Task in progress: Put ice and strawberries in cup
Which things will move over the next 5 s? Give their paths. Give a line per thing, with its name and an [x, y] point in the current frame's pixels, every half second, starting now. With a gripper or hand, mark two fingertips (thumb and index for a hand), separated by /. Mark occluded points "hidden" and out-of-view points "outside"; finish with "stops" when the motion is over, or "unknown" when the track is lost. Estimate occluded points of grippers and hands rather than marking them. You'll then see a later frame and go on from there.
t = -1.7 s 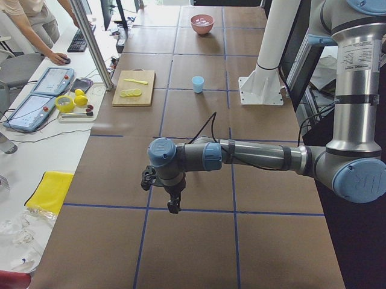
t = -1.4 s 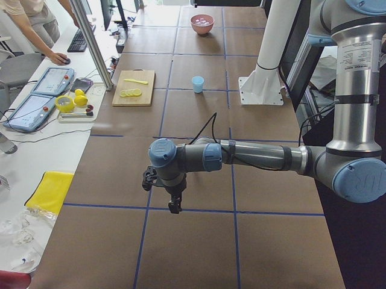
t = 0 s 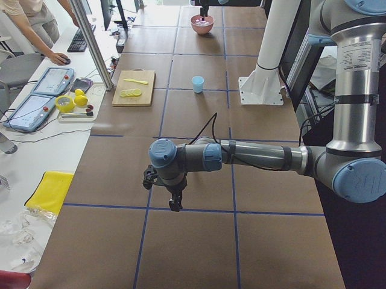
clear ice cube: [203, 23] [203, 23] [203, 23] [203, 23] [203, 23] [203, 23] [203, 23] [202, 23] [199, 23] [199, 31] [201, 52]
left gripper (near arm): [175, 211]/[177, 208] [175, 210]/[177, 207] [175, 209]/[177, 206] [176, 209]/[177, 205] [176, 208]/[177, 205] [176, 209]/[177, 205] [176, 209]/[177, 206] [175, 209]/[176, 205] [174, 208]/[176, 204] [174, 206]/[176, 202] [175, 203]/[178, 199]
right gripper (far arm): [202, 21]/[204, 20] [202, 22]/[205, 21] [203, 23]/[205, 22] [203, 23]/[205, 22] [203, 23]/[205, 23] [203, 23]/[205, 23] [203, 23]/[205, 23] [201, 23]/[204, 23] [198, 23]/[201, 23] [198, 31]/[201, 31] [199, 53]/[203, 53]
hand on the left: [65, 56]/[69, 60] [65, 56]/[69, 60] [65, 56]/[69, 60] [65, 56]/[69, 60] [65, 56]/[69, 60] [65, 56]/[68, 60] [62, 55]/[64, 59] [60, 43]/[60, 48] [61, 25]/[60, 30] [61, 14]/[60, 17] outside
hand on the right: [76, 25]/[80, 27] [74, 30]/[79, 30] [72, 35]/[78, 34] [71, 38]/[77, 37] [71, 39]/[77, 38] [66, 35]/[73, 35] [64, 33]/[70, 33] outside outside outside outside

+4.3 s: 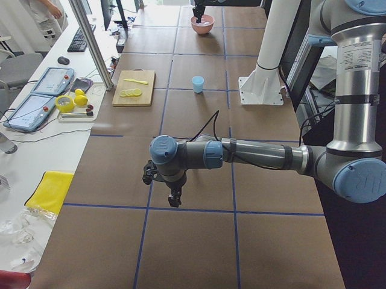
clear ice cube: [198, 23] [201, 46] [200, 61] [198, 73] hidden hidden hidden hidden hidden hidden hidden
left gripper (near arm): [174, 207]/[176, 204] [175, 203]/[177, 200] [176, 203]/[179, 200] [178, 204]/[180, 200] [179, 203]/[180, 200] [179, 201]/[181, 197] [179, 199]/[181, 195] [180, 197]/[181, 193] stops
right gripper (far arm): [197, 23]/[200, 23] [199, 47]/[203, 47] [198, 62]/[202, 62] [196, 74]/[200, 74] [194, 76]/[201, 76] [194, 61]/[200, 59] [194, 45]/[198, 43] [194, 32]/[197, 29] [196, 26]/[198, 24] [198, 22]/[200, 21] [199, 23]/[201, 21]

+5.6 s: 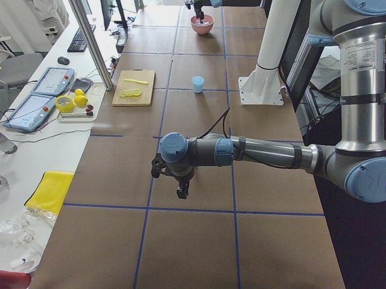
clear ice cube: [200, 23] [200, 23] [200, 23] [200, 23] [198, 21] [196, 20] [196, 29] [200, 51] [203, 68] [203, 76] hidden
left gripper (near arm): [182, 199]/[184, 194] [182, 199]/[184, 194] [182, 199]/[184, 194] [182, 199]/[184, 195] [182, 199]/[184, 195] [182, 199]/[184, 194] [182, 196]/[184, 192] [182, 192]/[184, 189] stops
right gripper (far arm): [200, 23]/[203, 22] [200, 24]/[202, 23] [200, 24]/[202, 23] [199, 23]/[201, 22] [197, 21]/[199, 20] [195, 21]/[197, 20] [196, 29]/[197, 28] [199, 51]/[201, 50] [202, 69]/[204, 68] [201, 78]/[203, 76] [198, 79]/[200, 78]

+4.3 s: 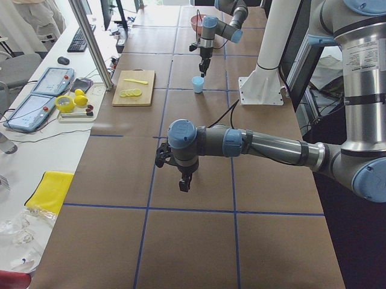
right gripper (far arm): [202, 77]/[204, 76] [199, 79]/[201, 77] [196, 78]/[199, 75] [192, 71]/[197, 67] [192, 56]/[198, 53] [196, 38]/[200, 35] [200, 22]/[202, 20] [202, 21]/[204, 20] stops

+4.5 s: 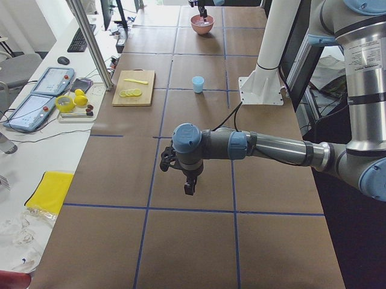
clear ice cube: [204, 22] [204, 22] [204, 22] [202, 22] [198, 22] [193, 23] [194, 37] [198, 58] [201, 75] hidden hidden
right gripper (far arm): [204, 22]/[206, 21] [203, 22]/[206, 21] [203, 22]/[205, 21] [201, 22]/[204, 21] [197, 22]/[199, 22] [192, 23]/[195, 22] [193, 37]/[196, 37] [196, 58]/[200, 57] [199, 75]/[203, 75] [196, 76]/[203, 76] [193, 74]/[202, 73]

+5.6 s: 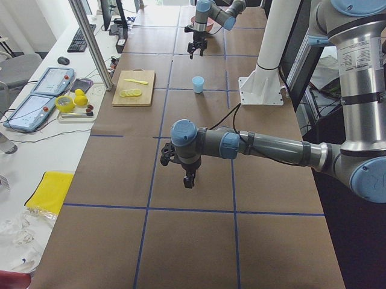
red strawberry: hidden hidden hidden hidden [193, 166] [193, 162] [192, 155] [192, 137] hidden hidden hidden
left gripper (near arm): [188, 188]/[190, 184] [190, 180]/[191, 176] [192, 172]/[192, 169] [191, 172]/[192, 168] [191, 171]/[192, 168] [191, 166]/[192, 163] [191, 158]/[192, 155] [192, 130]/[193, 127] [196, 98]/[197, 96] [198, 78]/[199, 75] [197, 78]/[198, 74]
right gripper (far arm): [191, 58]/[201, 56] [193, 37]/[199, 35] [195, 17]/[197, 16] [197, 14]/[199, 13] [199, 11]/[200, 10] stops

